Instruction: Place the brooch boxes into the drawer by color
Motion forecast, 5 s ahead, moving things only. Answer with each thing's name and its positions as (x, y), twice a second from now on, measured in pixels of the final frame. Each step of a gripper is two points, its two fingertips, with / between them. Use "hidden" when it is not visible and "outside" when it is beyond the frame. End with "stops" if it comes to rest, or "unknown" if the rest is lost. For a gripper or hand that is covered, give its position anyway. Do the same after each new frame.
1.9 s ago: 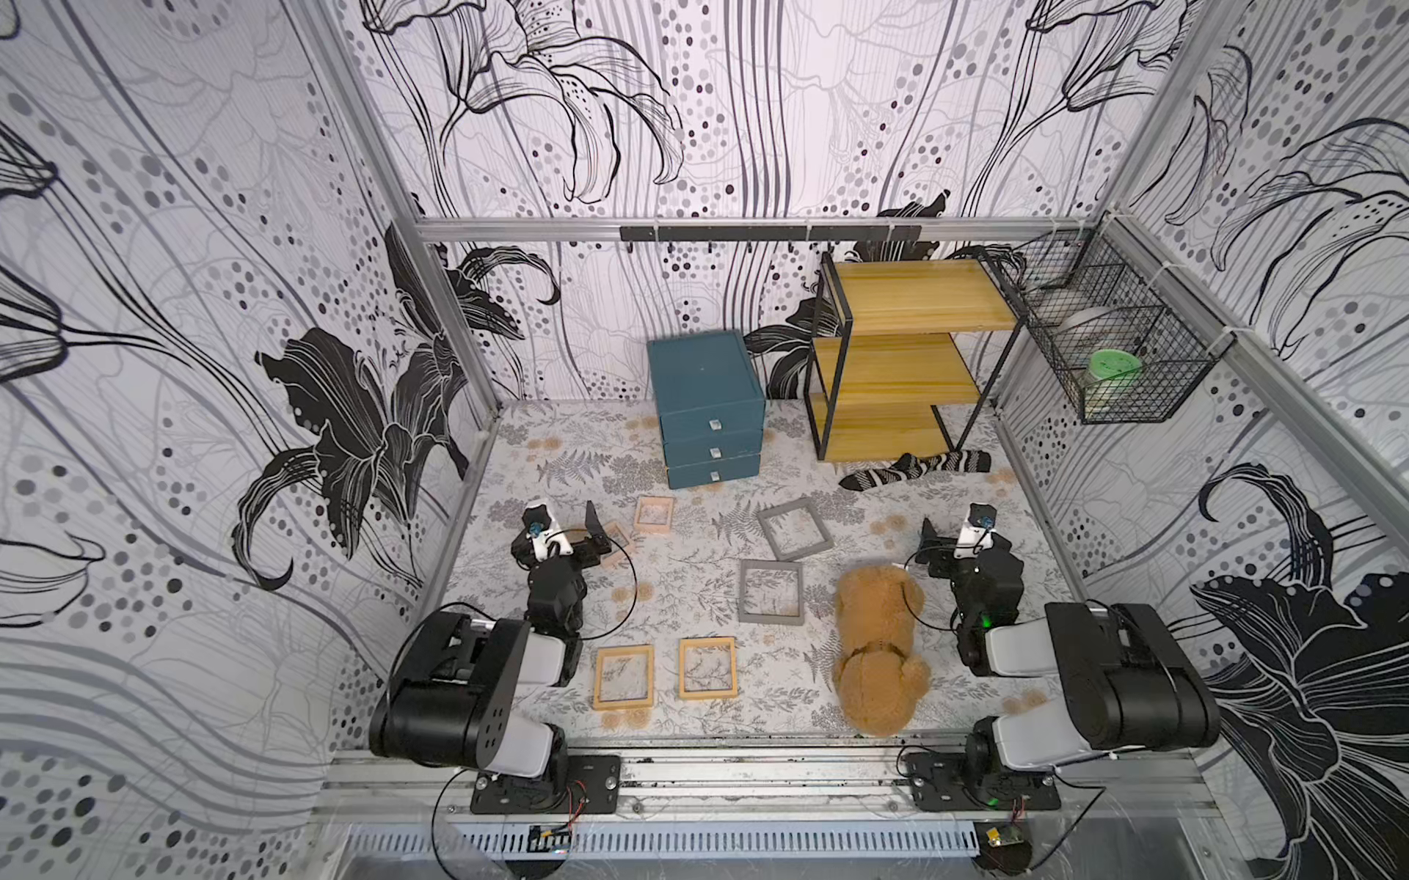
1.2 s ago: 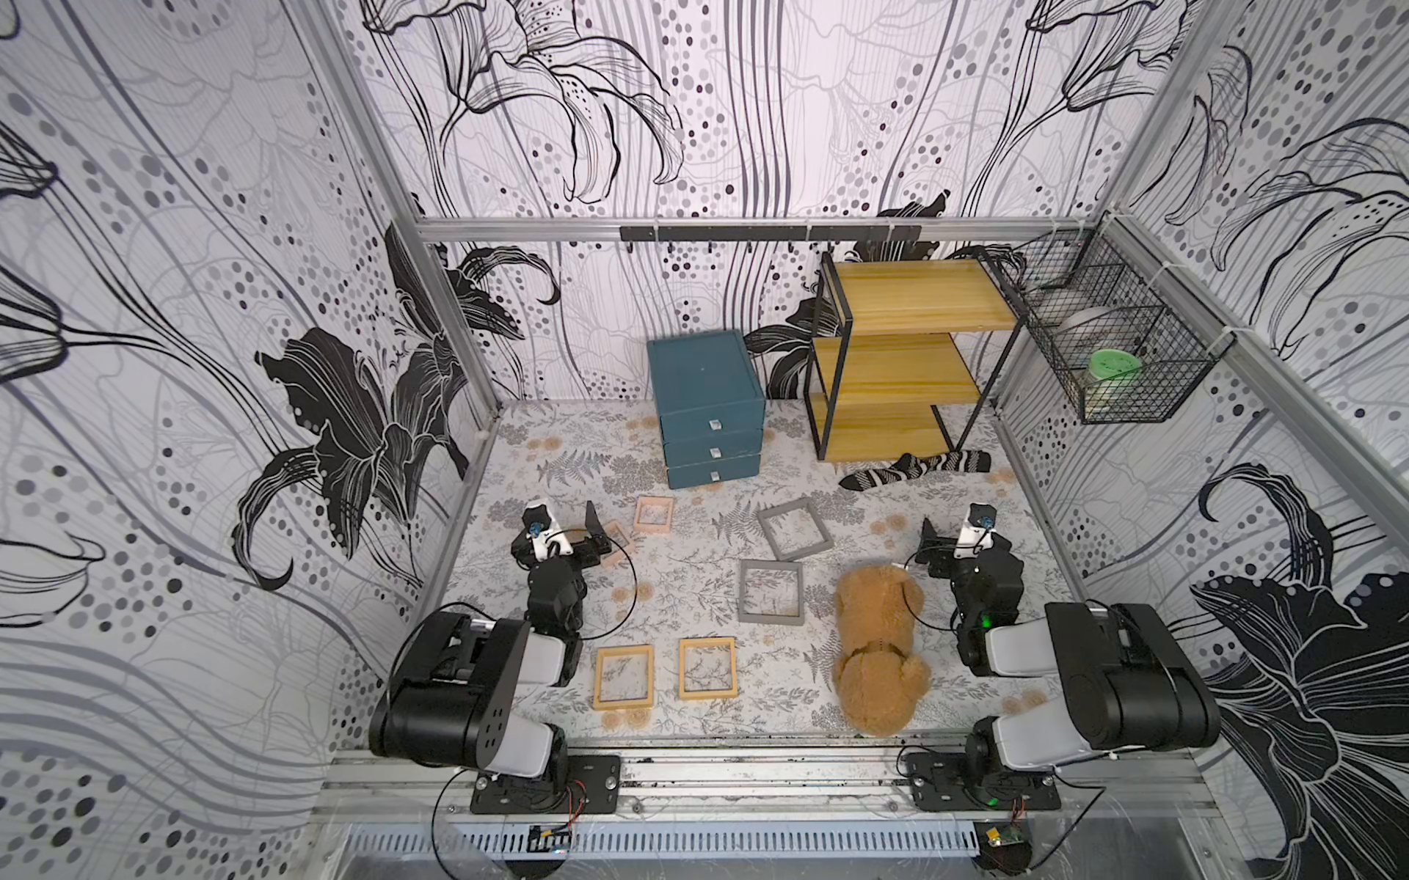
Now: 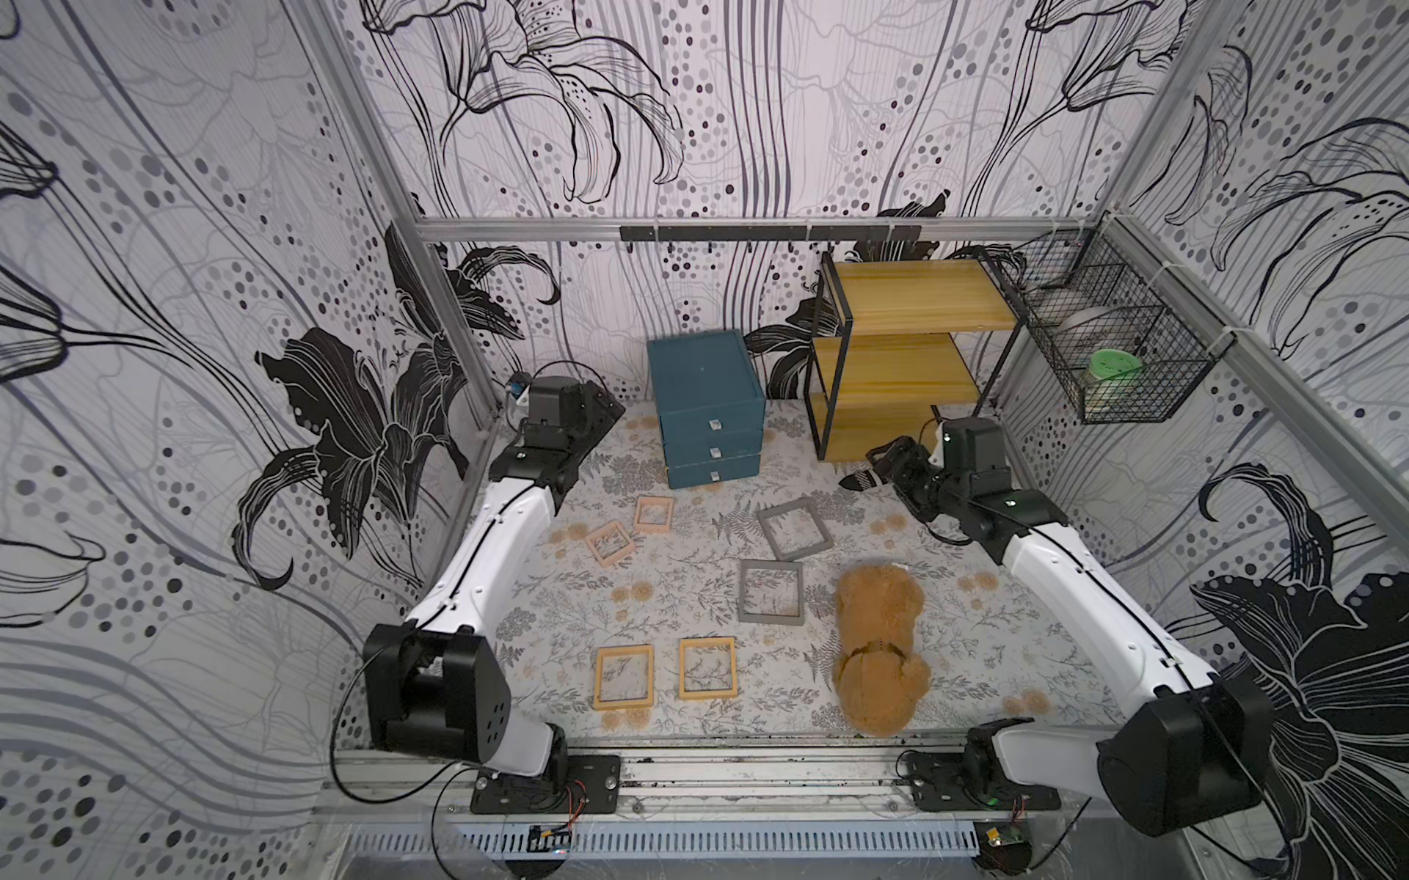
teal top drawer: (707, 394) (707, 394) (707, 394) (707, 394) (707, 394) (707, 394) (707, 396) (710, 405) (716, 422) (719, 435) (720, 438)
left gripper: (605, 396)/(625, 409) (627, 381)/(646, 397) (644, 374)/(661, 391) (651, 380)/(667, 396) stops
right gripper: (865, 455)/(876, 475) (801, 450)/(809, 470) (754, 442)/(760, 462) (736, 431)/(741, 453) (721, 423)/(725, 445) (711, 420)/(715, 436) (712, 424)/(714, 431) (717, 435)/(719, 442) (723, 453)/(725, 460) (728, 470)/(730, 476) (729, 474)/(732, 481)

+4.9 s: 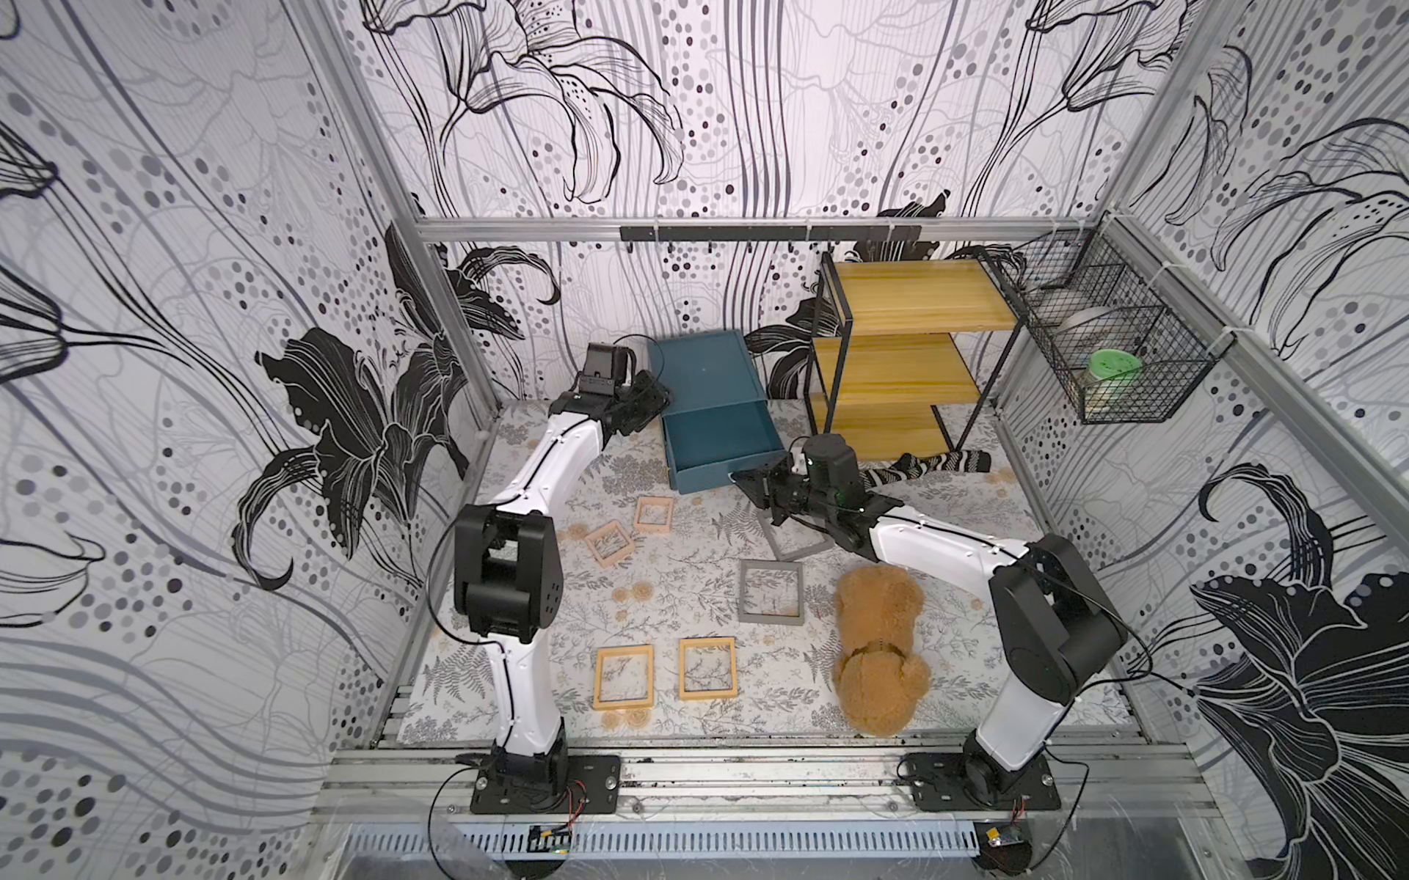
left gripper: (656, 383)/(672, 398) (656, 383)/(672, 398) (653, 381)/(669, 397) (640, 396)/(659, 415) (622, 447)/(651, 454) (606, 514)/(653, 494) (590, 581)/(656, 534) (590, 590)/(663, 545) (583, 583)/(656, 545) (584, 576)/(651, 541) (588, 567)/(647, 538)
right gripper: (729, 473)/(731, 480) (732, 477)/(735, 491) (741, 479)/(748, 497) (767, 472)/(778, 493) (787, 471)/(801, 493) (788, 480)/(804, 502) stops

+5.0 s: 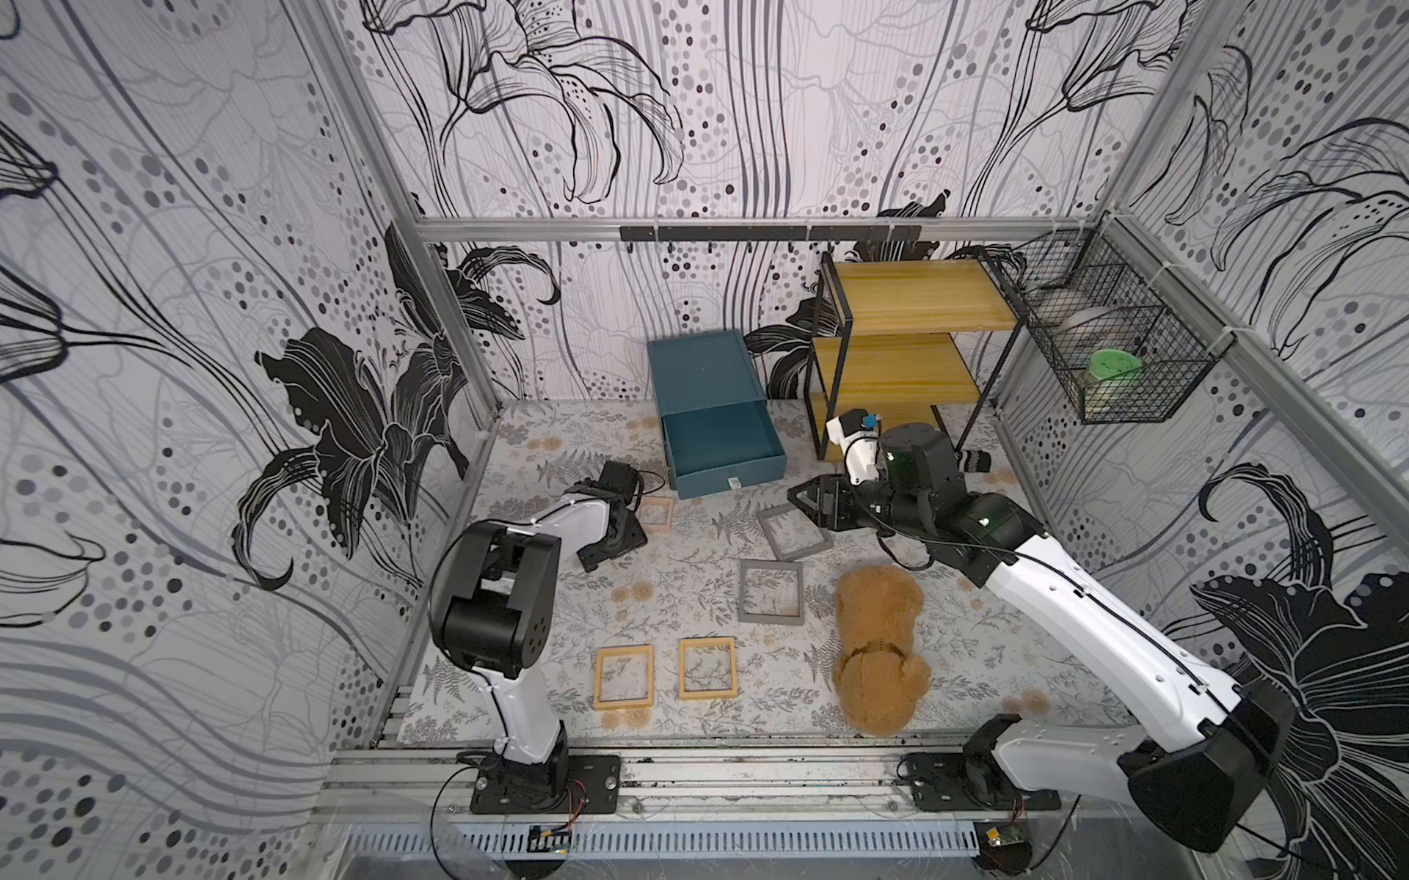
left gripper: (588, 570)/(647, 541) (589, 525)/(649, 496) (626, 476)/(679, 454) (697, 455)/(748, 435) (716, 450)/(765, 434) (722, 450)/(769, 437) (729, 449)/(773, 440) (725, 451)/(779, 442) (710, 448)/(768, 437) (656, 441)/(699, 421) (636, 504)/(672, 492)
right gripper: (786, 491)/(804, 513) (789, 485)/(807, 508) (796, 471)/(813, 498) (813, 464)/(829, 492) (819, 461)/(835, 490) (822, 459)/(838, 489) (826, 458)/(841, 488) (823, 459)/(839, 488) (816, 460)/(832, 489) (792, 464)/(810, 492) (777, 472)/(796, 496)

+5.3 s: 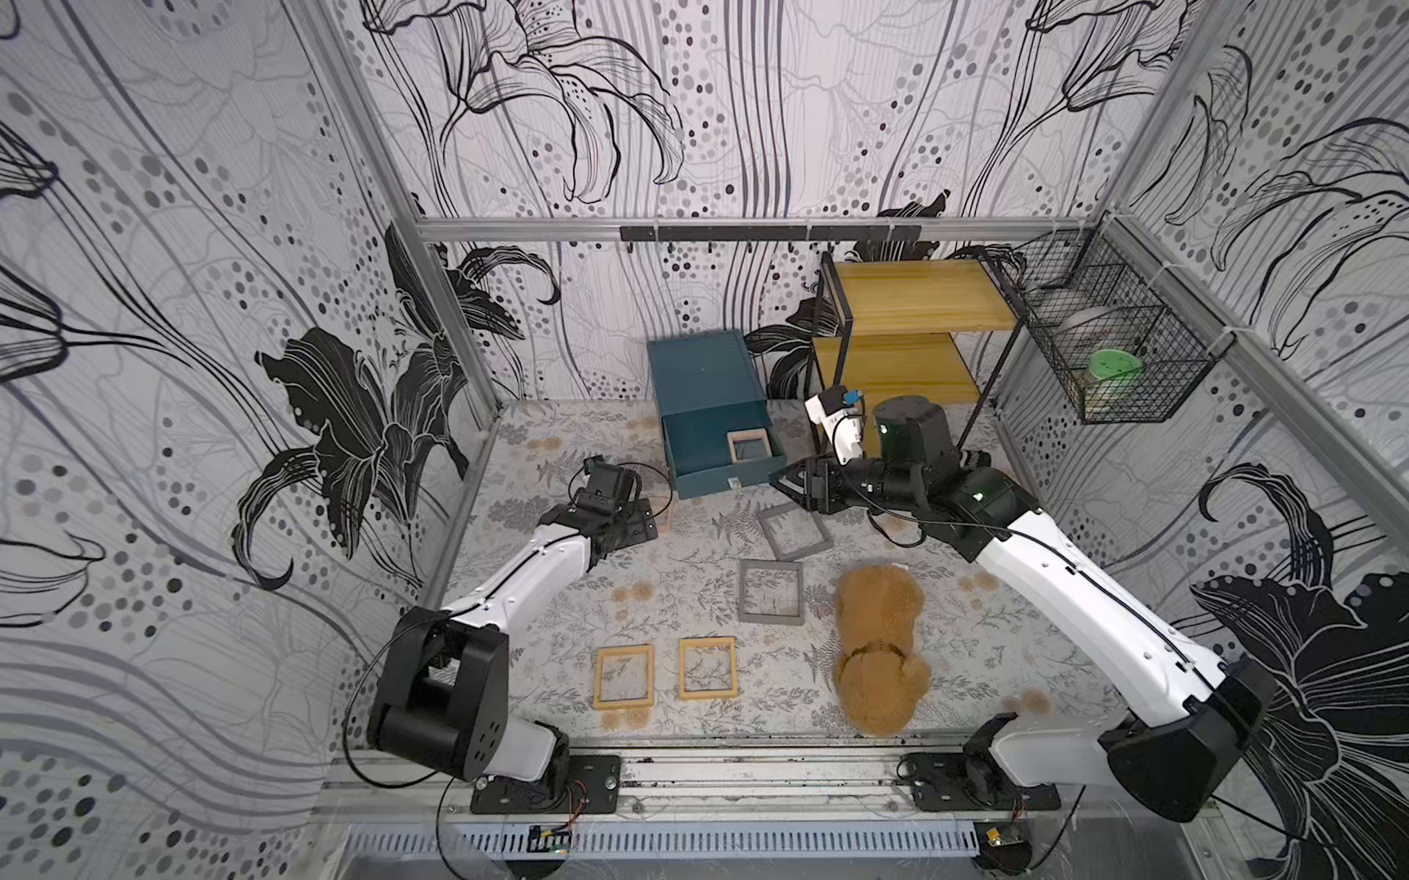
pink brooch box: (652, 515) (652, 515) hidden hidden hidden (579, 442) (561, 432) (539, 419) (526, 411) hidden hidden
left gripper: (623, 541)/(656, 535) (636, 548)/(674, 545) (639, 552)/(680, 550) (642, 551)/(684, 549) (645, 548)/(687, 546) (643, 550)/(676, 547) (621, 516)/(652, 508) (593, 472)/(626, 459) (565, 444)/(595, 423) (535, 438)/(557, 407) (526, 444)/(544, 420)
right gripper: (768, 477)/(788, 499) (759, 485)/(781, 505) (755, 484)/(777, 504) (777, 488)/(798, 507) (832, 497)/(850, 515) (841, 503)/(857, 520) (839, 500)/(855, 518) (835, 496)/(850, 513) (830, 490)/(845, 508) stops

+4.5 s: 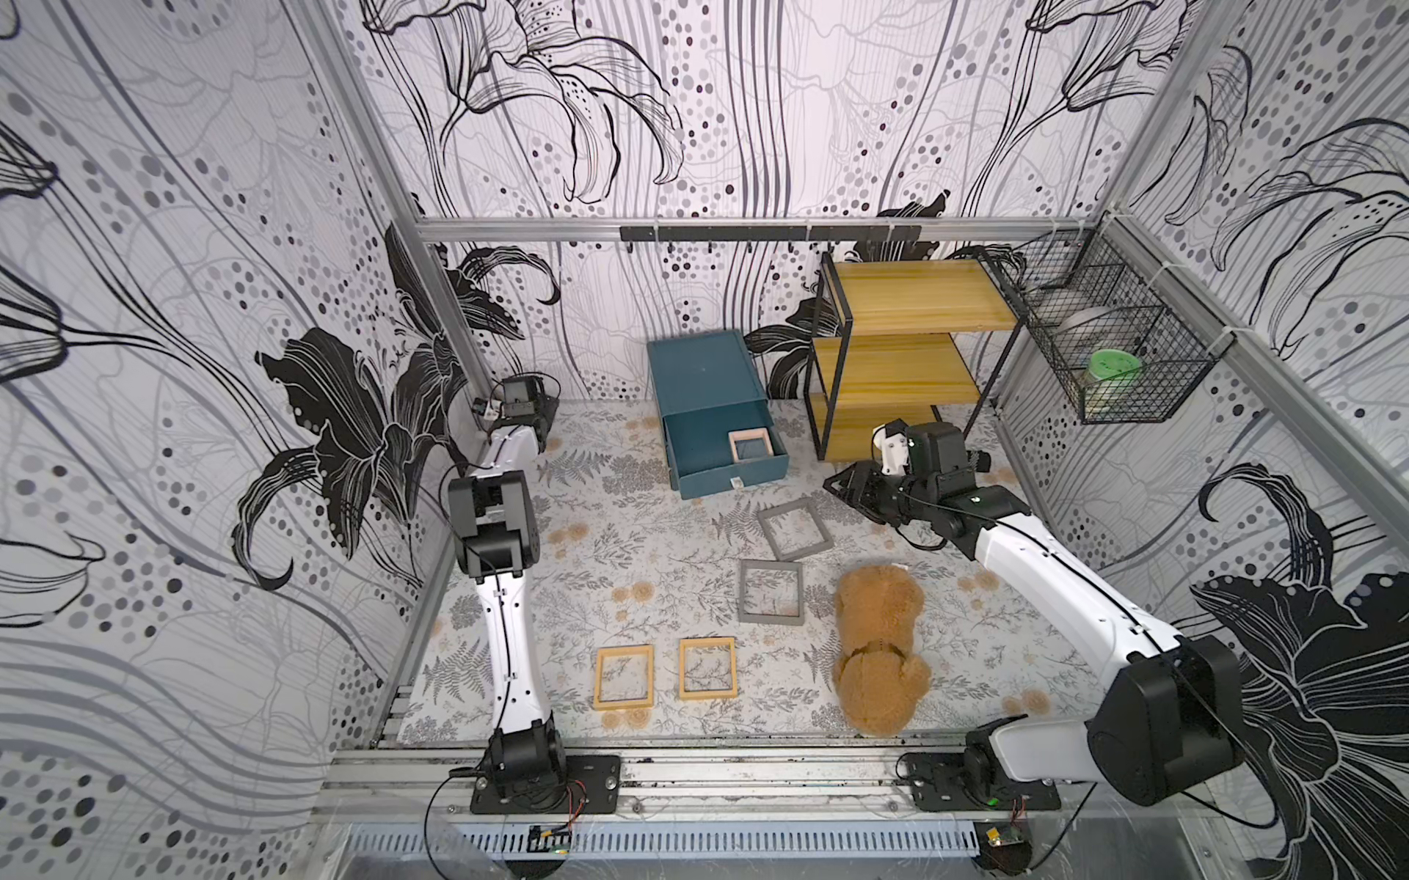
left gripper: (535, 438)/(557, 407) (526, 444)/(544, 420) (517, 451)/(531, 433) (513, 451)/(526, 433) (515, 451)/(528, 431) (515, 453)/(528, 434) (515, 455)/(528, 438) (510, 463)/(527, 454) (513, 445)/(529, 433) (505, 458)/(522, 448) (506, 456)/(524, 445)

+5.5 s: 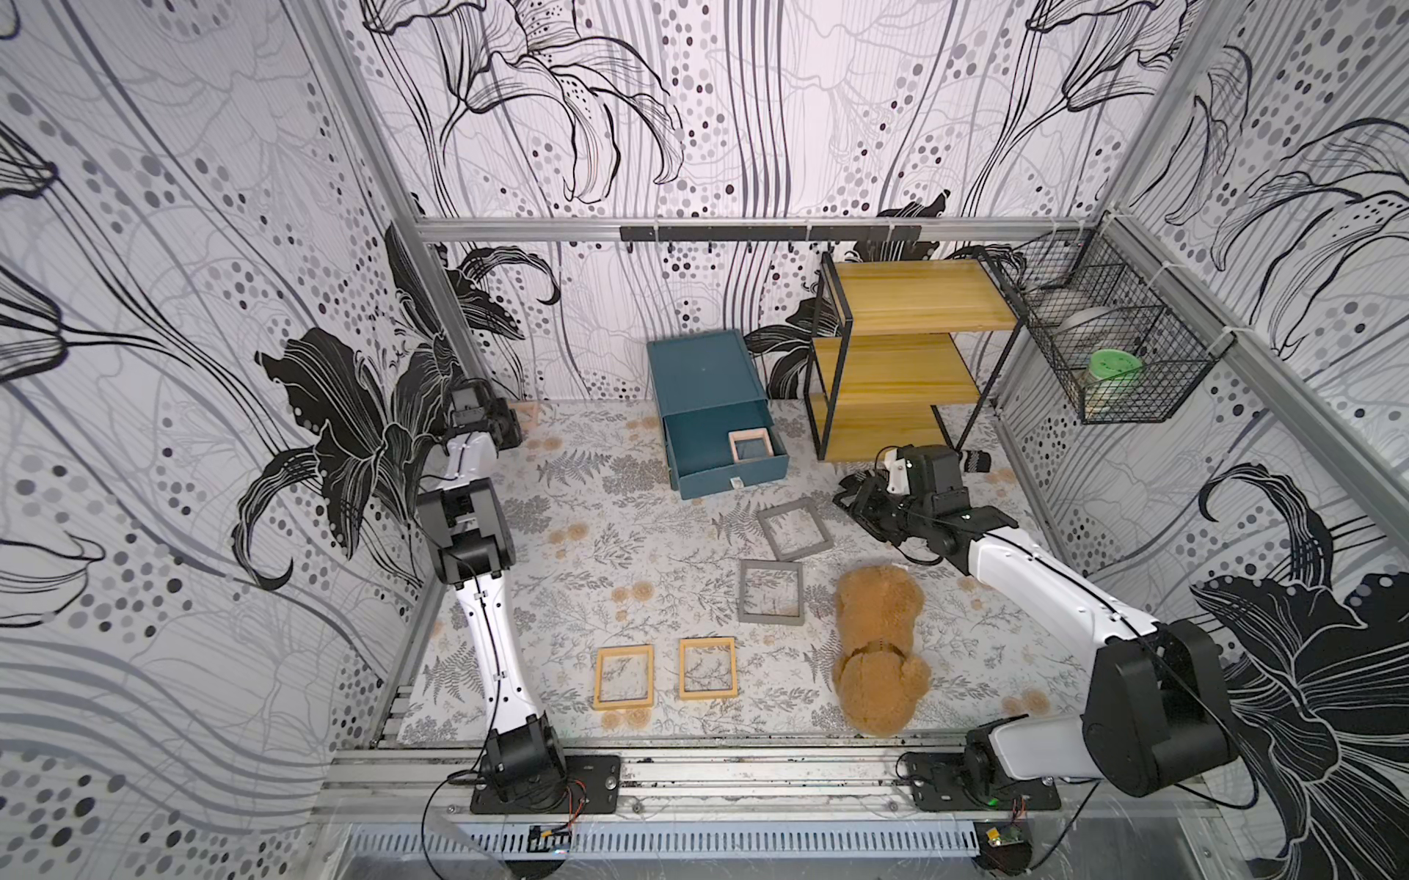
pink brooch box: (515, 416) (520, 418) (527, 425) (536, 438) (542, 453) stops
left gripper: (506, 451)/(522, 438) (513, 449)/(528, 433) (516, 453)/(534, 441) (518, 459)/(537, 449) (520, 464)/(542, 458) (514, 458)/(533, 432) (527, 479)/(545, 435) (535, 484)/(553, 438) stops

